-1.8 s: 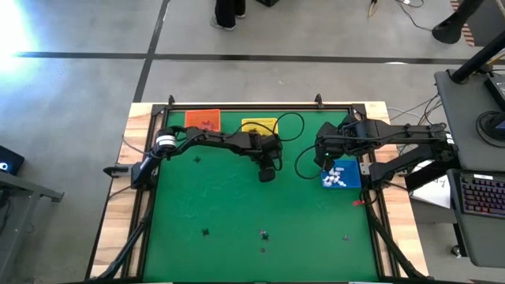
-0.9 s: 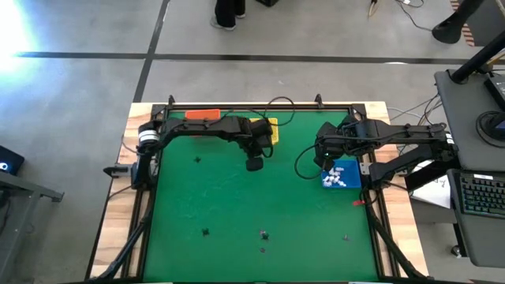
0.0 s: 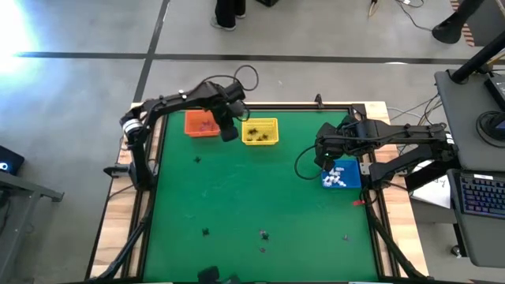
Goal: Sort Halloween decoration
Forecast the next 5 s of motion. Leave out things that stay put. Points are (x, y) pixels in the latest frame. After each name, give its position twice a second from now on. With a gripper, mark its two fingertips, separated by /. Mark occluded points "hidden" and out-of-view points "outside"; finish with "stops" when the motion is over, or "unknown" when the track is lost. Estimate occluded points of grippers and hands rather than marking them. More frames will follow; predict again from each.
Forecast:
robot's left gripper: (230, 128)/(230, 128) (214, 125)/(214, 125) (208, 129)/(208, 129) (208, 122)/(210, 124) (197, 120)/(200, 124) (190, 113)/(193, 117) (184, 110)/(187, 115) (183, 115)/(185, 119) (184, 125)/(186, 129) (184, 133)/(186, 137) (182, 136)/(184, 140)
robot's right gripper: (326, 145)/(330, 140) (326, 145)/(330, 140) (326, 145)/(330, 140) (318, 144)/(322, 140) (305, 133)/(310, 129) (299, 134)/(304, 131) (285, 171)/(289, 167) (279, 200)/(281, 196) (281, 213)/(282, 208) (266, 218)/(267, 212) (260, 240)/(261, 233)

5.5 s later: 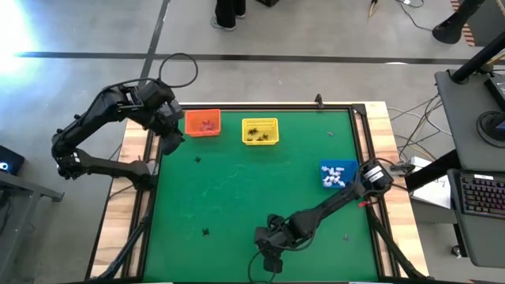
robot's left gripper: (182, 136)/(184, 140) (183, 136)/(184, 140) (183, 136)/(184, 140) (182, 140)/(184, 144) (181, 146)/(183, 150) (186, 141)/(188, 146) (188, 134)/(190, 139) (196, 128)/(197, 133) stops
robot's right gripper: (264, 252)/(265, 246) (264, 253)/(264, 247) (263, 253)/(263, 250) (264, 250)/(264, 250) (254, 223)/(254, 223) (237, 187)/(237, 187) (226, 152)/(226, 152) (218, 134)/(218, 133) (210, 129)/(210, 129) (211, 122)/(212, 122) (213, 122)/(217, 119)

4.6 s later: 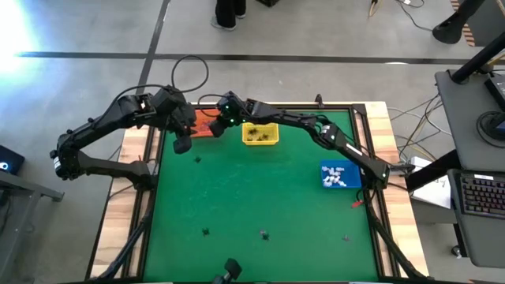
robot's left gripper: (196, 126)/(197, 132) (196, 127)/(197, 132) (195, 131)/(196, 136) (194, 144)/(195, 149) (194, 151)/(197, 155) (192, 160)/(195, 163) (196, 159)/(199, 162) (195, 160)/(198, 163) (196, 160)/(196, 160) (198, 159)/(198, 159) (208, 156)/(208, 156)
robot's right gripper: (215, 122)/(216, 121) (214, 119)/(218, 116) (245, 101)/(249, 96) (265, 103)/(269, 98) (268, 105)/(272, 100) (274, 109)/(278, 104) stops

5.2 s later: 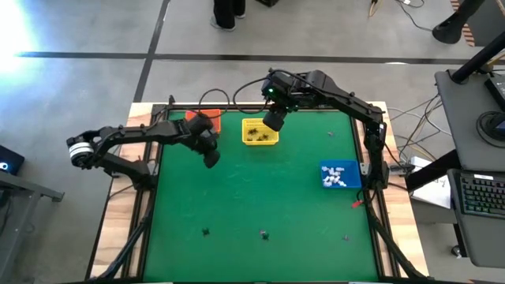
robot's left gripper: (219, 155)/(219, 155) (233, 147)/(233, 147) (244, 137)/(244, 137) (247, 130)/(247, 130) (248, 128)/(248, 131) (229, 132)/(229, 135) (215, 138)/(215, 141) (203, 144)/(203, 147) (197, 143)/(198, 146) stops
robot's right gripper: (274, 110)/(278, 104) (274, 109)/(278, 104) (274, 110)/(279, 104) (274, 109)/(279, 105) (274, 110)/(279, 105) (275, 132)/(279, 127) (272, 158)/(276, 152) (277, 184)/(280, 177) (282, 205)/(284, 198) (268, 223)/(272, 215) (265, 238)/(273, 235)

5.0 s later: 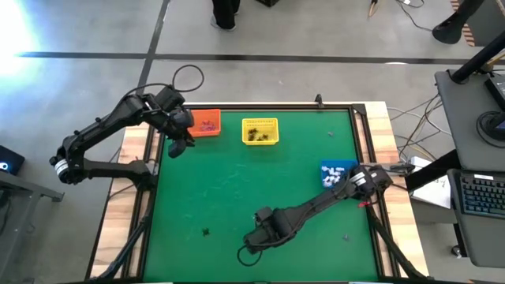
robot's right gripper: (265, 238)/(273, 235) (264, 241)/(272, 238) (264, 239)/(271, 236) (267, 238)/(270, 237) (261, 241)/(262, 241) (245, 218)/(245, 218) (248, 175)/(248, 175) (258, 133)/(258, 133) (264, 121)/(265, 120) (275, 117)/(277, 114) (289, 110)/(292, 107)

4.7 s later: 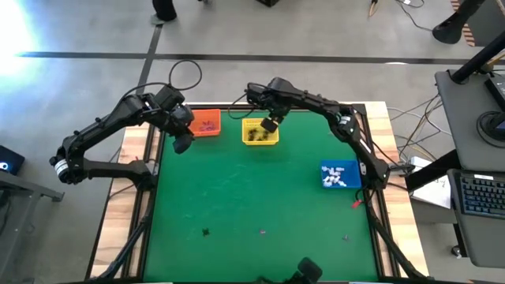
robot's right gripper: (282, 116)/(285, 112) (295, 111)/(299, 108) (316, 120)/(320, 116) (323, 126)/(326, 122) (327, 122)/(330, 118) (325, 131)/(329, 126) (329, 133)/(334, 129) (327, 136)/(332, 133) (328, 137)/(331, 135) (329, 135)/(330, 135) (329, 130)/(331, 130)

